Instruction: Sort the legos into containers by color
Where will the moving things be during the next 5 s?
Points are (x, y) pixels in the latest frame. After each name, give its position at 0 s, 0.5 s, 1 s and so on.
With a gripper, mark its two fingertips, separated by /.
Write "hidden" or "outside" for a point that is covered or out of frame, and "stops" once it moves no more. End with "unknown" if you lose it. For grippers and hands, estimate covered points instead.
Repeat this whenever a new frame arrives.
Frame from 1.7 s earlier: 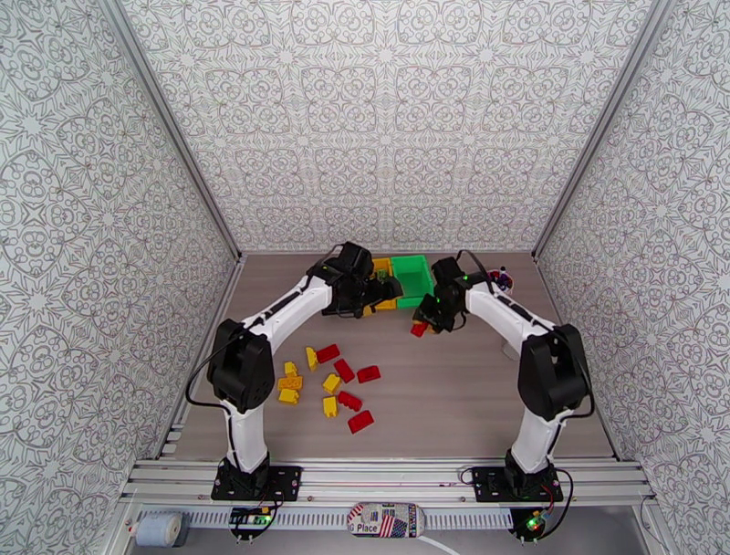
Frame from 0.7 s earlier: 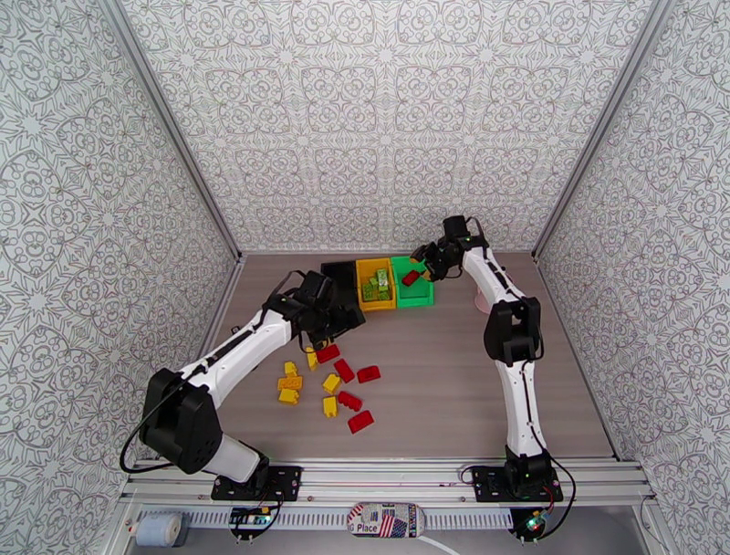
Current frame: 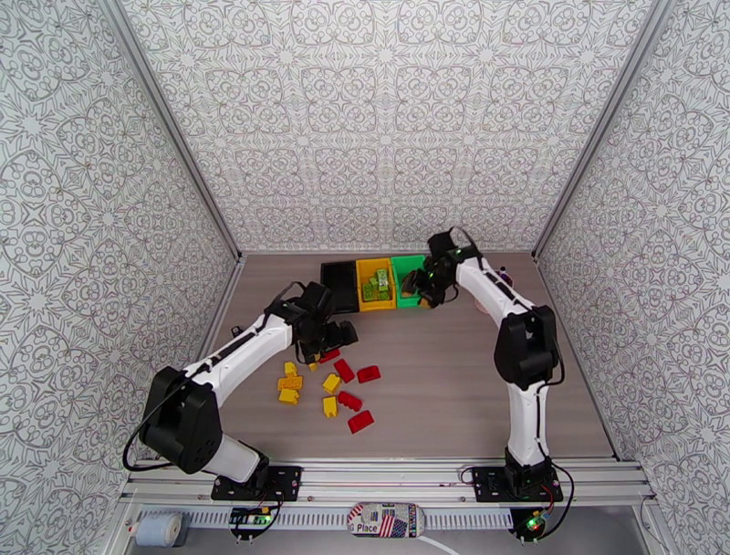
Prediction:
red lego brick: (350, 401) (350, 401) (350, 401) (351, 401) (358, 394) (384, 355) (411, 316) (411, 308) (411, 300) stops
left gripper: (316, 359)/(346, 345) (312, 358)/(340, 343) (291, 360)/(315, 341) (273, 383)/(293, 356) (280, 383)/(301, 357) (317, 362)/(340, 340) (354, 340)/(379, 323) (352, 332)/(377, 317) (350, 323)/(376, 310) (350, 328)/(376, 324) (354, 351)/(378, 360)
right gripper: (405, 293)/(424, 305) (376, 351)/(397, 351) (351, 399)/(372, 389) (345, 411)/(362, 399) (353, 400)/(366, 391) (380, 358)/(393, 354) (406, 316)/(420, 316) (408, 300)/(424, 304) (410, 284)/(428, 292) (412, 298)/(432, 307) (419, 348)/(441, 356)

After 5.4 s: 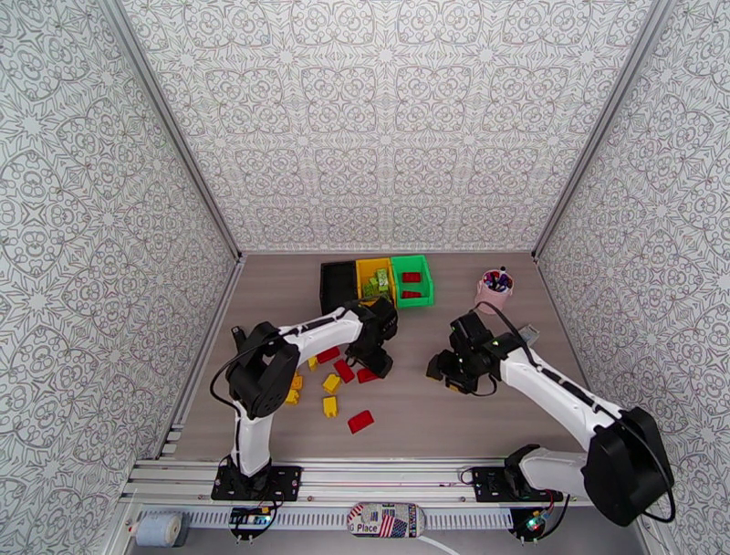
red lego brick: (368, 373) (367, 375) (367, 377) (374, 340) (396, 287) (413, 287) stops
left gripper: (358, 364)/(380, 378) (359, 372)/(376, 385) (360, 372)/(374, 380) (366, 338)/(381, 337) (387, 290)/(399, 282) (389, 277)/(408, 258) (374, 277)/(394, 261) (344, 302)/(365, 283) (310, 332)/(332, 311) (276, 363)/(299, 338) (281, 367)/(305, 341)
right gripper: (430, 377)/(454, 388) (431, 377)/(455, 388) (430, 376)/(454, 387) (427, 371)/(449, 384) (425, 367)/(448, 380) (421, 363)/(444, 375) (412, 354)/(434, 364) (390, 357)/(411, 363) (363, 364)/(384, 364) (337, 371)/(358, 365) (343, 369)/(362, 364)

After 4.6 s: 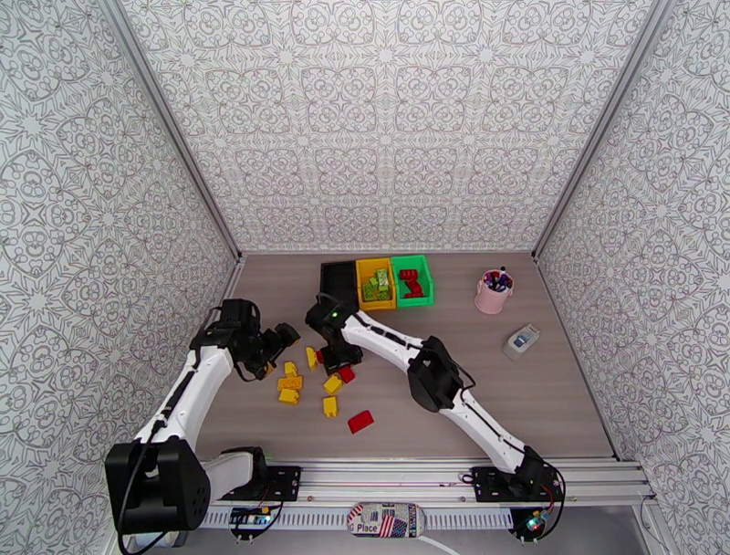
red lego brick: (344, 371) (356, 369) (386, 328) (415, 279) stops
red lego brick: (360, 421) (360, 421) (360, 421) (360, 421) (360, 421) (360, 421) (360, 421) (360, 421) (360, 421) (362, 419) (389, 362)
left gripper: (269, 369)/(292, 344) (283, 366)/(308, 340) (320, 352)/(346, 331) (349, 327)/(375, 308) (347, 332)/(375, 320) (351, 355)/(378, 361) (354, 380)/(378, 390) (356, 405)/(378, 419) (350, 420)/(367, 434) (355, 417)/(367, 426) (381, 361)/(396, 362)
right gripper: (332, 372)/(352, 365) (345, 369)/(364, 364) (378, 325)/(394, 326) (412, 271)/(425, 277) (412, 265)/(429, 276) (415, 276)/(435, 287) (423, 322)/(445, 333) (430, 368)/(456, 379) (433, 375)/(459, 386) (432, 372)/(457, 385) (413, 371)/(437, 384)

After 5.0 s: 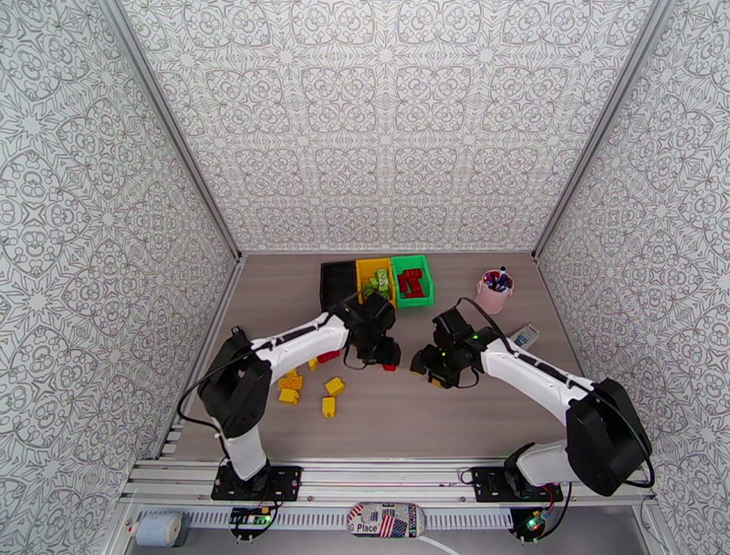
red lego brick: (389, 362) (397, 330) (406, 298) (413, 273) stops
red lego brick: (327, 354) (327, 354) (327, 354) (327, 354) (327, 354) (327, 354) (328, 354) (328, 355) (333, 360) (351, 354) (380, 320)
left gripper: (381, 361)/(396, 362) (387, 331)/(403, 324) (393, 301)/(410, 286) (391, 282)/(409, 262) (356, 304)/(378, 290) (321, 326)/(347, 319) (310, 341)/(337, 337) (315, 353)/(342, 348) (324, 360)/(343, 359) (342, 355)/(358, 352) (371, 324)/(386, 316)
right gripper: (413, 371)/(437, 384) (415, 370)/(438, 381) (416, 368)/(440, 379) (415, 366)/(439, 376) (404, 361)/(428, 370) (392, 356)/(416, 364) (386, 355)/(410, 363) (382, 357)/(407, 364) (388, 365)/(413, 372) (392, 364)/(416, 373) (407, 347)/(428, 359)

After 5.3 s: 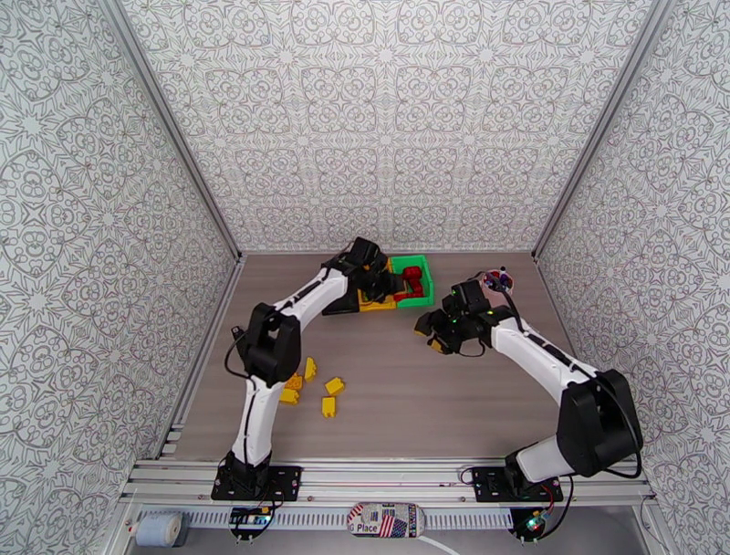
red lego brick: (399, 293) (416, 282) stops
left gripper: (389, 299)/(403, 288) (400, 284)/(417, 268) (394, 282)/(412, 265) (348, 295)/(373, 280) (290, 348)/(323, 328) (273, 383)/(297, 360) (273, 393)/(298, 369) (293, 408)/(322, 394) (311, 410)/(337, 404) (320, 405)/(340, 401) (324, 395)/(342, 391)
right gripper: (419, 333)/(438, 348) (431, 335)/(449, 351) (429, 328)/(447, 341) (396, 335)/(417, 346) (354, 352)/(378, 355) (323, 378)/(347, 370) (326, 392)/(351, 382) (356, 384)/(381, 376) (367, 381)/(393, 376) (368, 383)/(394, 378) (368, 376)/(394, 375)

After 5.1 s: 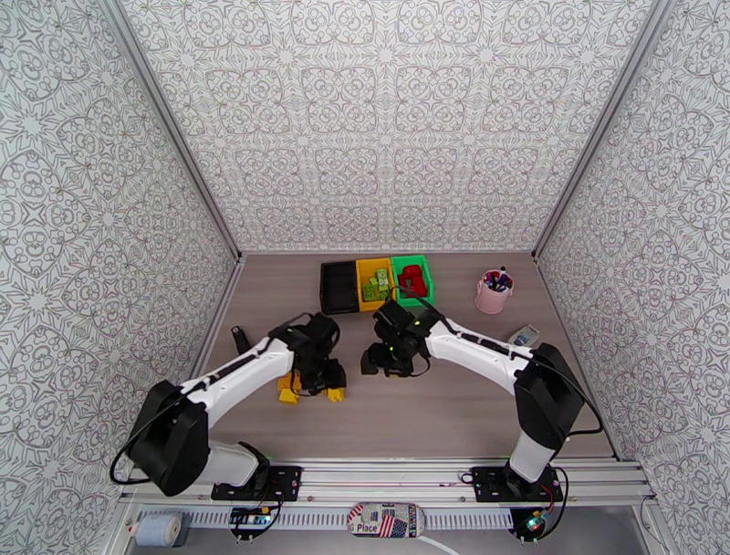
yellow lego brick: (335, 393) (330, 344) (327, 285) (342, 290) stops
yellow lego brick: (334, 386) (334, 386) (334, 386) (334, 386) (334, 386) (334, 386) (335, 386) (336, 386) (336, 384) (332, 355) (328, 307)
left gripper: (325, 393)/(342, 388) (318, 348)/(332, 337) (317, 292)/(328, 279) (314, 293)/(335, 273) (316, 328)/(341, 308) (319, 371)/(346, 353) (322, 395)/(349, 380) (324, 392)/(349, 378) (326, 388)/(345, 377) (322, 360)/(339, 349) (318, 313)/(333, 300)
right gripper: (367, 373)/(394, 373) (357, 349)/(380, 359) (364, 348)/(387, 357) (367, 348)/(391, 356) (371, 353)/(397, 359) (377, 359)/(403, 363) (382, 364)/(409, 366) (386, 367)/(412, 368) (384, 365)/(410, 367) (368, 348)/(391, 355) (365, 319)/(383, 330)

